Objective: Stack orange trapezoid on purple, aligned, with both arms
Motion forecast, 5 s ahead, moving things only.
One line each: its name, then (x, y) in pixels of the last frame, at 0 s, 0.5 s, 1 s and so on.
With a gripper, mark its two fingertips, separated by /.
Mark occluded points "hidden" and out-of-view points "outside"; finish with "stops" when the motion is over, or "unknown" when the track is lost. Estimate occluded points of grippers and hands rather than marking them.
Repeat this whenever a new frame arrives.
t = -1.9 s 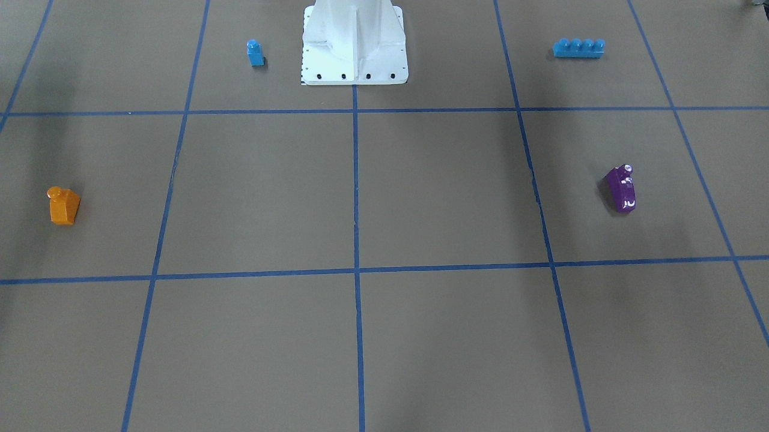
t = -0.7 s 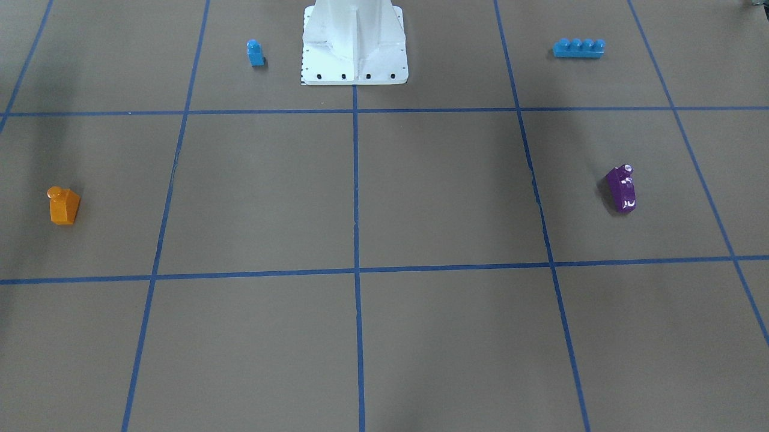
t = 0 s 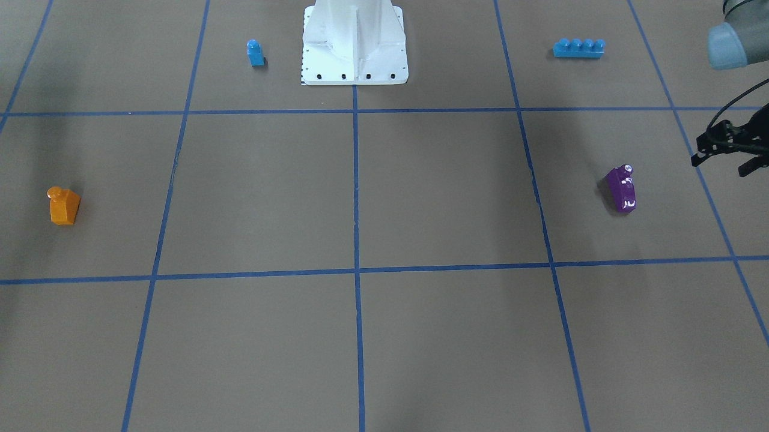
purple trapezoid block: (620, 188) (620, 188) (620, 188) (612, 184) (595, 176) (551, 175) (492, 179) (424, 188) (358, 196) stops
robot's left gripper: (733, 174)/(690, 164) (660, 184)/(621, 182) (639, 189)/(601, 187) (621, 190)/(605, 189) (600, 178)/(586, 176) (551, 174)/(536, 171) (446, 175)/(430, 173) (375, 186)/(359, 185) (364, 193)/(349, 193) stops

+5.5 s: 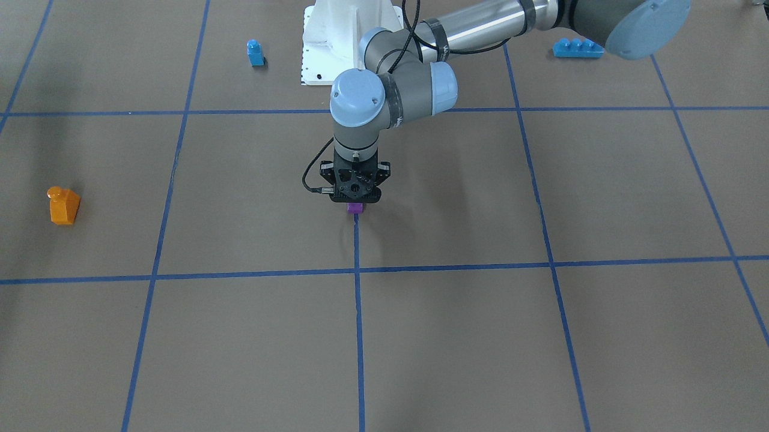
orange trapezoid block: (64, 205) (64, 205) (64, 205) (64, 205) (64, 205) (64, 205) (64, 205) (65, 205) (66, 205) (108, 200) (163, 193)
robot's left gripper: (360, 188)/(346, 187) (366, 186)/(339, 185) (383, 175)/(341, 174) (476, 135)/(431, 126) (593, 136)/(547, 117) (624, 136)/(578, 115) (624, 136)/(578, 114) (623, 136)/(578, 115) (624, 137)/(578, 116) (687, 139)/(637, 125) outside/(739, 129)
robot's right gripper: outside outside outside (0, 146)/outside (34, 163)/outside (56, 179)/(10, 182) (73, 193)/(28, 197) (77, 201)/(41, 204) (72, 201)/(56, 203) (87, 194)/(70, 196) (138, 192)/(120, 192)

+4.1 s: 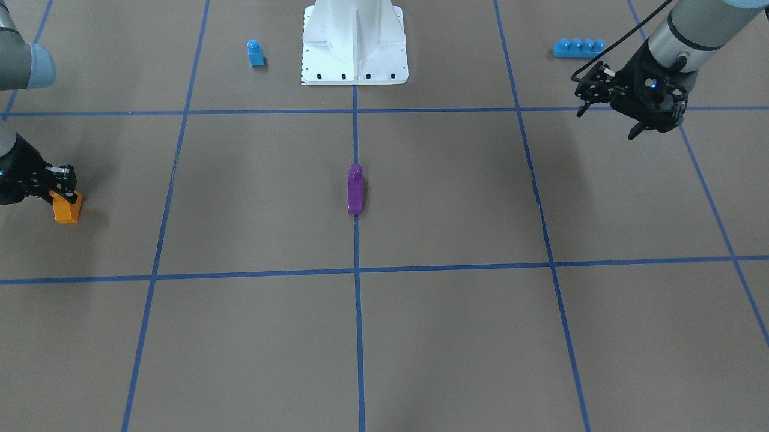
orange trapezoid block: (66, 205) (121, 198) (176, 191) (236, 176) (278, 171) (310, 171) (343, 171) (352, 171) stops
robot's left gripper: (629, 137)/(582, 116) (712, 140)/(659, 127) outside/(753, 126) outside/(764, 119) outside/(762, 118) stops
robot's right gripper: (73, 201)/(57, 202) (94, 192)/(76, 193) (162, 190)/(144, 191) (265, 170)/(248, 170) (337, 163)/(321, 161) (365, 169)/(349, 166) (363, 173)/(347, 170) stops

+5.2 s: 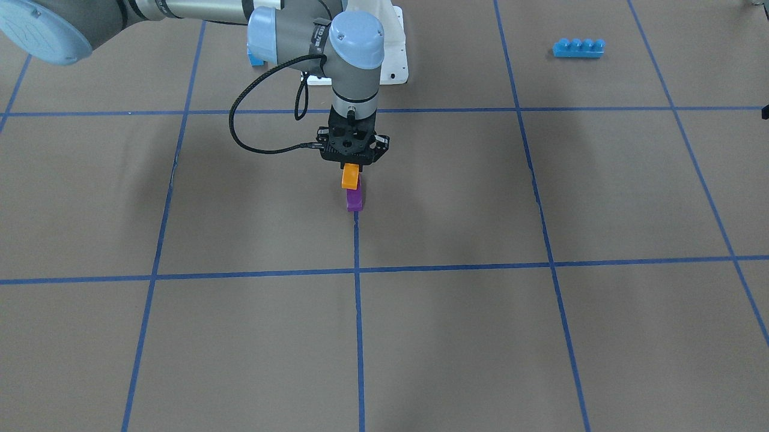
robot's left gripper: outside/(759, 118) outside/(758, 119) outside/(756, 120) outside/(763, 121) outside outside stops
robot's right gripper: (360, 174)/(345, 172) (364, 174)/(341, 171) (375, 175)/(331, 169) (338, 183)/(290, 178) (220, 202)/(167, 202) (68, 207)/(7, 212) outside outside outside outside outside

